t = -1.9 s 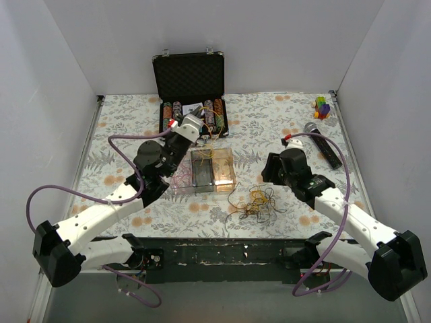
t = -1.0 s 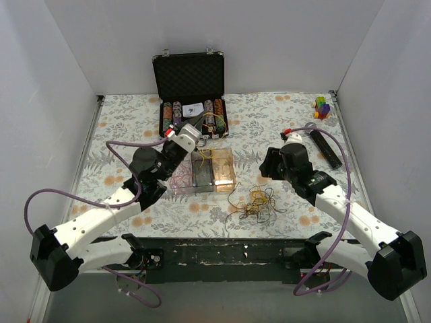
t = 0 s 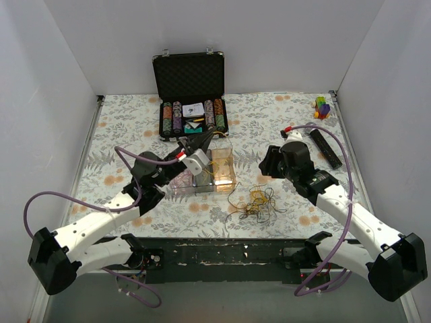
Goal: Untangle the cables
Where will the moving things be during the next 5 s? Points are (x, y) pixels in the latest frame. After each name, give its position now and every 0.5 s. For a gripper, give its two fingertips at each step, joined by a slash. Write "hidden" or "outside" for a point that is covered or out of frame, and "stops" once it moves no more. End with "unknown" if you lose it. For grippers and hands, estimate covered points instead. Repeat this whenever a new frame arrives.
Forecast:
yellow cable: (218, 155) (210, 149) (208, 148) (209, 148) (213, 149) (211, 156) (206, 164) (202, 170) stops
robot's left gripper: (216, 128)/(217, 130) (205, 117)/(206, 118) (206, 113)/(207, 115) (212, 120)/(213, 122) (216, 129)/(217, 131) (214, 142)/(215, 144) (201, 140)/(202, 141) (204, 142)/(204, 144) (204, 152)/(204, 153) (199, 157)/(199, 159) (191, 150)/(192, 151)
robot's right gripper: (260, 165)/(270, 165) (233, 166)/(238, 161) (211, 176)/(212, 173) (197, 169)/(197, 167) (191, 165)/(192, 164) (191, 167)/(192, 166) (200, 184)/(205, 181) (208, 179)/(212, 175) (220, 179)/(225, 176) (216, 171)/(222, 169) (210, 170)/(214, 169)

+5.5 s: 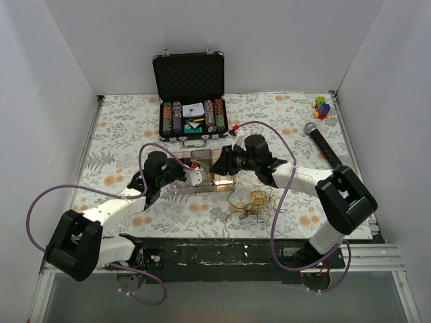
yellow cable: (255, 203) (255, 203) (255, 203) (255, 203) (255, 203) (255, 203) (255, 203) (255, 203) (256, 202) (254, 194) (252, 188)
robot's left gripper: (190, 158)/(190, 160) (201, 158)/(202, 160) (209, 154)/(211, 168) (196, 120)/(207, 141) (189, 136)/(200, 151) (227, 146)/(229, 171) (252, 177)/(255, 192) (255, 188)/(258, 198) (255, 195)/(255, 197) (257, 182)/(258, 183) (255, 176)/(255, 178)
robot's right gripper: (209, 169)/(213, 168) (218, 160)/(222, 159) (225, 161)/(229, 161) (222, 161)/(226, 161) (225, 161)/(230, 160) (246, 176)/(256, 176) (268, 176)/(279, 179) (273, 177)/(284, 180) (274, 177)/(285, 179) (269, 182)/(280, 184) (260, 179)/(271, 181)

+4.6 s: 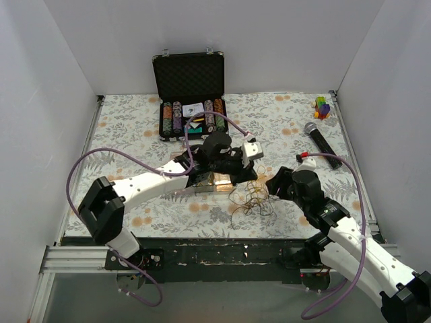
yellow cable: (254, 192) (250, 188) (245, 188) (237, 180) (237, 187) (238, 184) (239, 182) (241, 179) (245, 178) (247, 177) (245, 174)
yellow cable: (253, 196) (250, 195) (244, 195) (235, 190) (238, 196) (238, 193) (239, 188) (240, 185) (244, 185) (246, 185) (242, 183)
thin dark cable bundle: (254, 203) (255, 204) (251, 205) (234, 201) (239, 205) (241, 203) (243, 201) (246, 200) (252, 200) (253, 199) (243, 194)
robot's left gripper: (257, 178)/(258, 179) (255, 174)/(255, 176) (249, 174)/(250, 176) (242, 163)/(242, 164) (242, 169)/(243, 170) (245, 165)/(246, 166) (247, 161)/(248, 163) (251, 159)/(252, 161) (254, 161)/(254, 162) stops
robot's right gripper: (267, 182)/(279, 184) (256, 180)/(266, 181) (250, 184)/(259, 183) (247, 186)/(256, 182) (250, 184)/(259, 177) (249, 190)/(257, 182) (234, 203)/(240, 197) (243, 190)/(244, 190) (257, 192)/(257, 192) (252, 192)/(259, 189) (244, 192)/(252, 187)

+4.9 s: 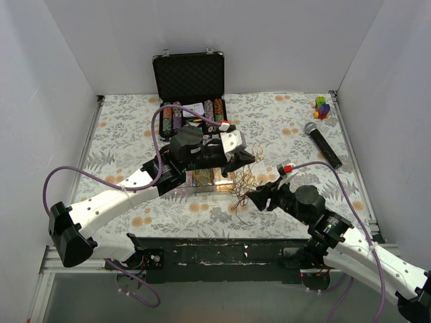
yellow cable: (246, 174) (243, 174) (258, 165) (266, 154) (261, 129) (236, 71) (218, 78) (242, 118) (238, 130) (234, 129) (220, 114)
yellow cable: (243, 184) (239, 182) (257, 173) (267, 167) (266, 157) (253, 123) (222, 126) (248, 145) (242, 156) (237, 155) (230, 140)
thin dark cable bundle: (245, 194) (238, 193) (254, 187) (269, 182) (269, 185) (267, 188) (263, 189) (268, 192) stops
robot's left gripper: (255, 159)/(256, 161) (259, 158)/(259, 159) (263, 152)/(264, 154) (265, 134)/(265, 136) (260, 101)/(261, 104) (218, 27)/(220, 30) (214, 31)/(217, 34) (233, 88)/(234, 90) (233, 99)/(234, 102) (233, 101)/(234, 104) (224, 86)/(226, 89)
robot's right gripper: (247, 193)/(255, 188) (241, 189)/(247, 185) (265, 186)/(265, 186) (281, 190)/(281, 190) (284, 193)/(284, 193) (283, 196)/(283, 196) (280, 196)/(280, 196) (259, 167)/(275, 164) (245, 172)/(258, 162) (239, 166)/(240, 164) (245, 171)/(245, 171)

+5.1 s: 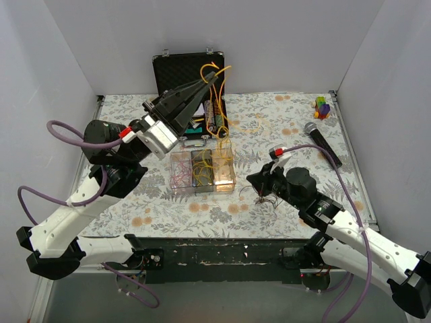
yellow cable: (218, 111) (206, 93) (216, 113) (214, 115) (216, 117) (219, 120) (219, 121) (219, 120) (217, 110) (213, 119) (202, 165)
yellow cable: (229, 137) (225, 135) (222, 148) (221, 146) (226, 145) (229, 148) (228, 150) (227, 147) (228, 139) (232, 147) (249, 145)
robot's left gripper: (215, 73)/(218, 75) (196, 59)/(198, 61) (212, 77)/(214, 79) (212, 80)/(214, 83) (212, 84)/(214, 87) (215, 88)/(217, 91) (216, 90)/(218, 92) (215, 89)/(217, 91) (218, 66)/(220, 68) (205, 89)/(208, 93) (212, 138)/(213, 141)
robot's right gripper: (247, 176)/(247, 176) (249, 178)/(252, 177) (241, 156)/(247, 150) (231, 161)/(243, 147) (241, 154)/(255, 145) (248, 152)/(259, 146) (238, 161)/(248, 149) (234, 158)/(234, 158) (240, 169)/(240, 169) (246, 163)/(246, 163) (267, 122)/(267, 122)

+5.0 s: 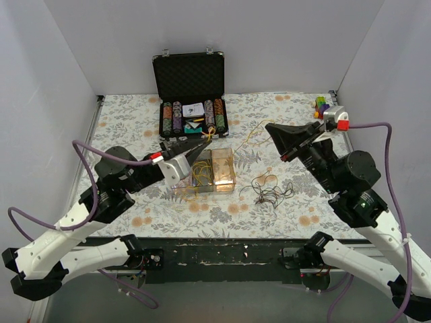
yellow cable: (247, 145) (261, 153) (243, 152) (244, 153) (244, 153) (243, 153) (242, 151) (237, 149) (226, 144) (219, 125) (215, 97)
robot's left gripper: (211, 137)/(212, 140) (206, 134)/(207, 136) (204, 126)/(206, 127) (197, 123)/(198, 124) (201, 130)/(202, 131) (205, 145)/(206, 146) (204, 157)/(205, 158) (204, 167)/(207, 172) (193, 130)/(211, 150) (161, 113)/(188, 128) (145, 119)/(175, 131)
robot's right gripper: (266, 124)/(266, 124) (265, 118)/(265, 118) (266, 118)/(266, 118) (269, 120)/(269, 120) (268, 123)/(268, 123) (265, 123)/(265, 123) (261, 123)/(261, 123) (262, 122)/(262, 122) (249, 114)/(249, 114) (228, 75)/(228, 75) (227, 33)/(227, 33)

